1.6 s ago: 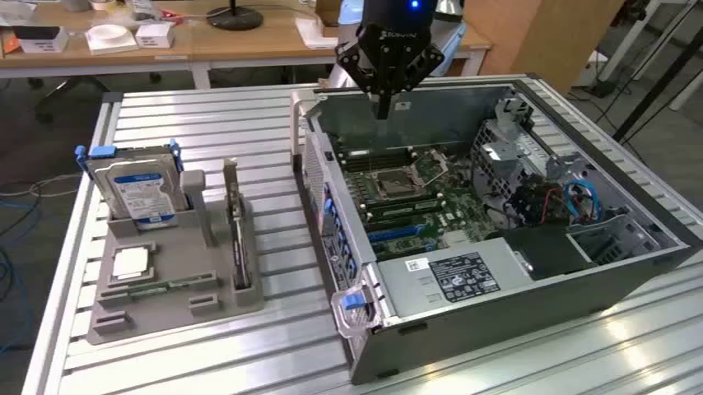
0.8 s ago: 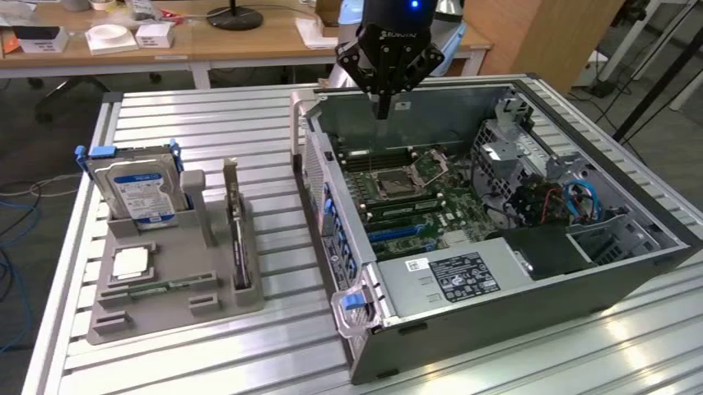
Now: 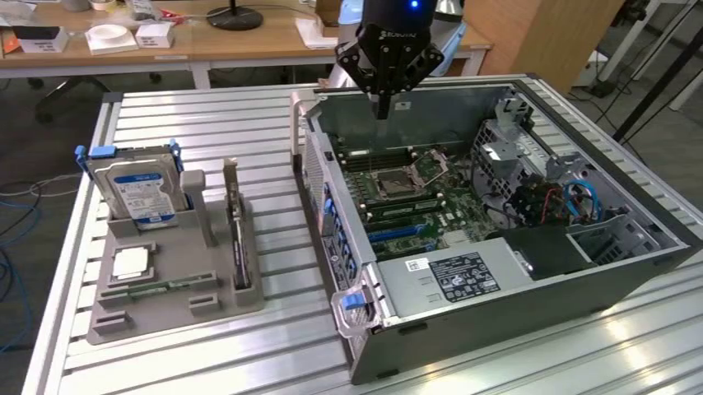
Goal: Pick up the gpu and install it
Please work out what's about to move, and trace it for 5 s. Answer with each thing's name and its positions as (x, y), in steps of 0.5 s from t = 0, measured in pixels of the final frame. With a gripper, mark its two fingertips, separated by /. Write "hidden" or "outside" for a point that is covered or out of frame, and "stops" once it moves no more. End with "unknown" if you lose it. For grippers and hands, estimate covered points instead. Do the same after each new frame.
gripper: (378, 115)/(378, 115) (376, 115)/(375, 115) (372, 116)/(372, 116) (368, 116)/(367, 116) (364, 116)/(363, 116) (359, 117)/(359, 117) (355, 117)/(355, 117) (351, 118)/(351, 118) (348, 118)/(347, 118) (343, 119)/(343, 119) (338, 121)/(338, 121)

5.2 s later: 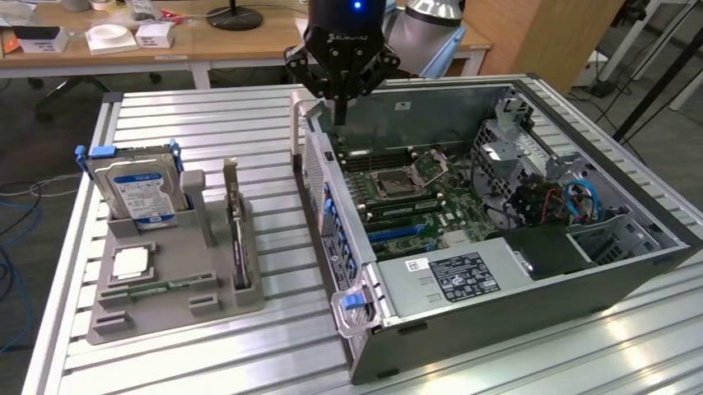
gripper: (337, 121)/(336, 121) (332, 123)/(332, 123) (328, 124)/(327, 124) (324, 125)/(324, 125) (320, 127)/(319, 127) (315, 128)/(315, 128) (310, 129)/(310, 129) (306, 130)/(305, 130) (301, 132)/(300, 132) (296, 133)/(295, 133) (291, 134)/(290, 134)

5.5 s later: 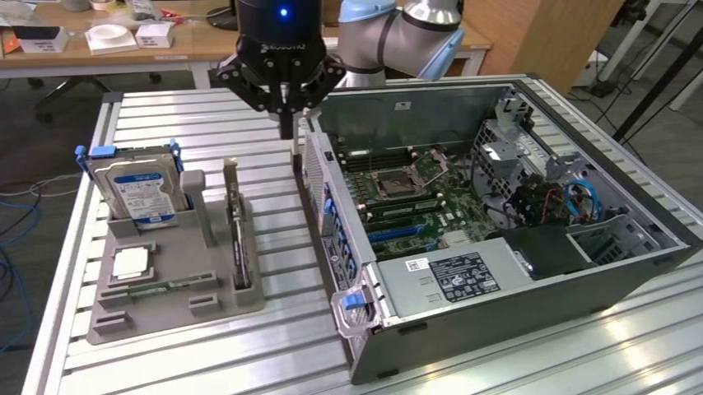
gripper: (285, 136)/(285, 136) (280, 137)/(279, 137) (274, 139)/(274, 139) (269, 140)/(268, 140) (263, 141)/(263, 141) (259, 143)/(258, 143) (253, 144)/(253, 144) (248, 146)/(247, 146) (243, 147)/(243, 147) (238, 148)/(237, 148) (232, 149)/(232, 149)

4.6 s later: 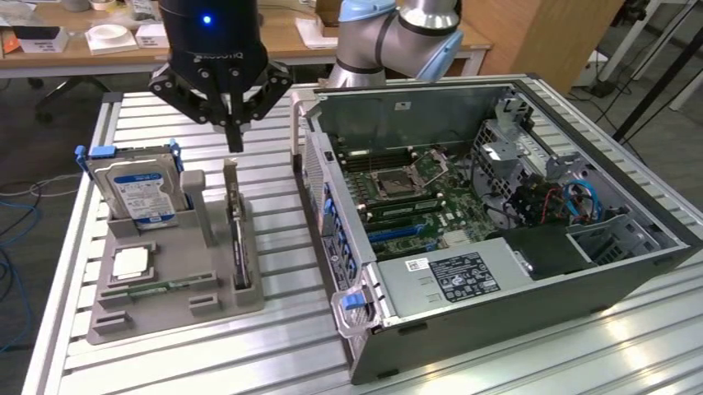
gripper: (237, 149)/(236, 149) (231, 150)/(231, 150) (225, 151)/(225, 151) (218, 152)/(218, 152) (214, 153)/(213, 153) (214, 153)/(213, 153) (214, 153)/(213, 153) (215, 153)/(211, 153) (225, 152)/(201, 154) (233, 150)/(192, 153) (236, 149)/(189, 153)

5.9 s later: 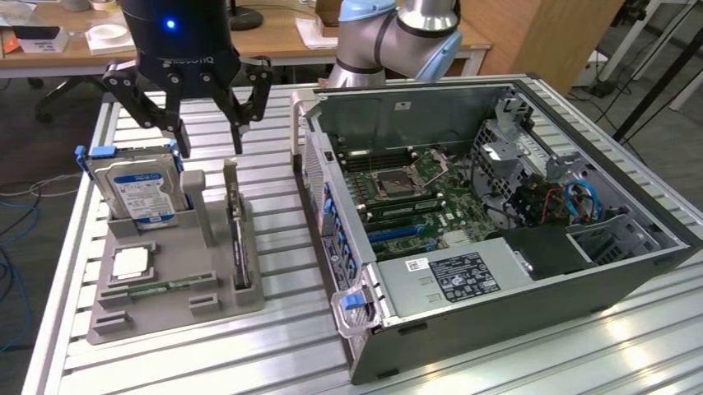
gripper: (236, 150)/(189, 154) (237, 152)/(190, 156) (237, 154)/(190, 158) (237, 156)/(191, 160) (237, 158)/(191, 161) (238, 159)/(192, 163) (238, 161)/(192, 165) (238, 163)/(193, 166) (239, 164)/(193, 168) stops

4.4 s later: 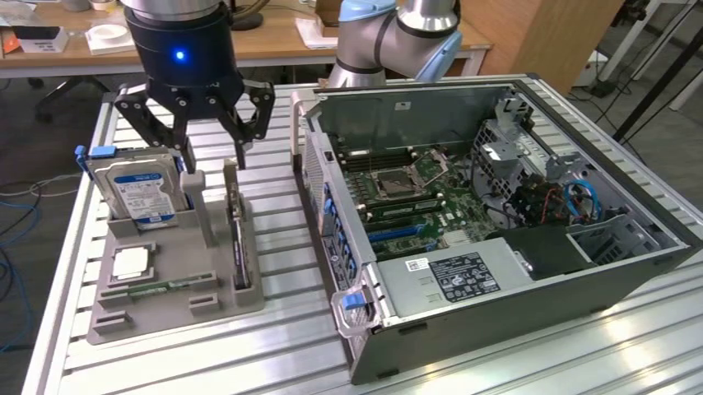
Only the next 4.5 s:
gripper: (240, 166)/(195, 170) (241, 168)/(196, 171) (242, 169)/(197, 173) (242, 171)/(198, 175) (243, 173)/(199, 177) (243, 175)/(200, 179) (244, 177)/(200, 181) (244, 179)/(201, 183) stops

